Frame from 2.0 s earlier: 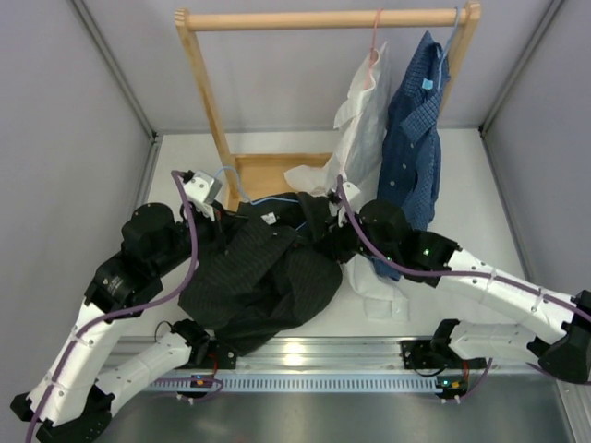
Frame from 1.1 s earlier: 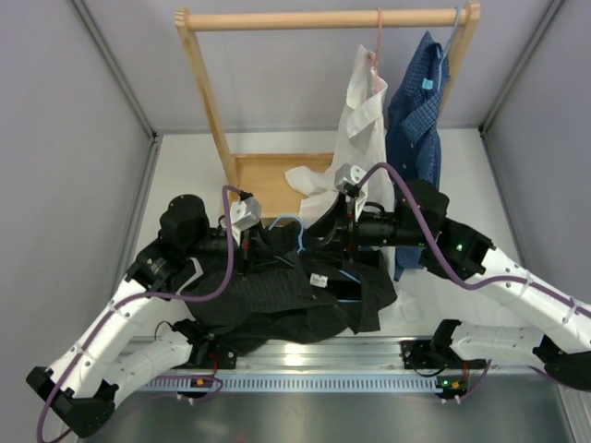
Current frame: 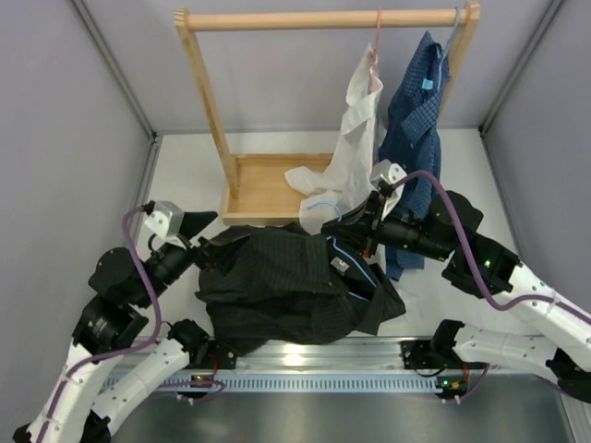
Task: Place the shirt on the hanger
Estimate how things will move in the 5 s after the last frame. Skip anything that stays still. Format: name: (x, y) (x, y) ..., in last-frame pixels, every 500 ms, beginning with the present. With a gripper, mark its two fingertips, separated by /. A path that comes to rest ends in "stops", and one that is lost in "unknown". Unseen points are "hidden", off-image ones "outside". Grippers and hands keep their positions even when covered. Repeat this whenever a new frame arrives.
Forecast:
black pinstriped shirt: (294, 286) (300, 283) (296, 278) (293, 276) (294, 281) (303, 294) (302, 295) (297, 295) (295, 297) (293, 296) (300, 285)
light blue hanger: (336, 260) (351, 258) (347, 245) (338, 237) (336, 239) (340, 256) (337, 259) (330, 260) (324, 270) (321, 266) (316, 233)
robot's left gripper: (219, 213)/(249, 234) (245, 231)/(256, 236) (213, 216)/(213, 216) (178, 215)/(216, 207) (250, 177)/(274, 215) (308, 220)/(303, 251) (306, 245)/(306, 246) (296, 251)/(295, 251) (287, 259)/(287, 260) (285, 258)/(285, 259) (250, 190)/(272, 227)
robot's right gripper: (322, 226)/(322, 225) (347, 224)/(347, 223) (365, 222)/(366, 221) (347, 211)/(348, 210) (341, 217)/(341, 216) (350, 237)/(351, 236) (340, 232)/(341, 231) (373, 278)/(383, 233) (380, 309)/(382, 272) (359, 293)/(359, 292) (355, 261)/(355, 260)

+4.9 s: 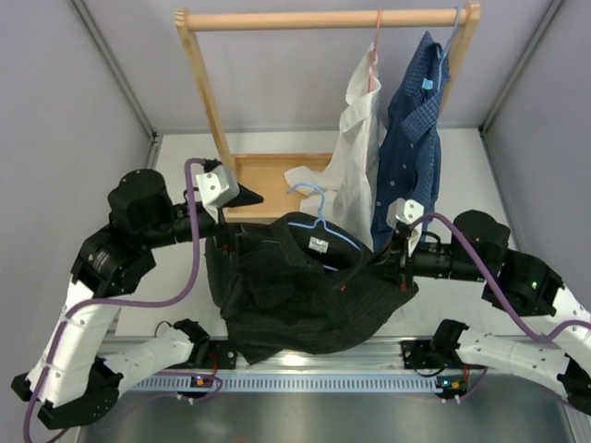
black pinstriped shirt: (299, 288) (297, 240) (294, 211) (294, 205) (284, 186) stops
light blue hanger: (317, 239) (316, 167) (313, 121) (305, 104) (297, 74) (292, 68) (290, 77) stops
robot's left gripper: (262, 200)/(277, 240) (154, 198)/(195, 205) (150, 233)/(188, 225) (152, 230)/(190, 220) (162, 229)/(200, 223) (166, 229)/(203, 224) (168, 229)/(205, 225) (172, 228)/(209, 225) (176, 228)/(213, 225) (149, 232)/(186, 219) (157, 233)/(193, 222)
robot's right gripper: (355, 267)/(355, 266) (346, 213)/(346, 212) (349, 143)/(350, 142) (316, 145)/(317, 145) (300, 111)/(301, 111) (290, 116)/(292, 116) (277, 144)/(318, 138) (312, 174)/(351, 165) (363, 184)/(404, 176) (420, 195)/(464, 196) (448, 219)/(493, 225)

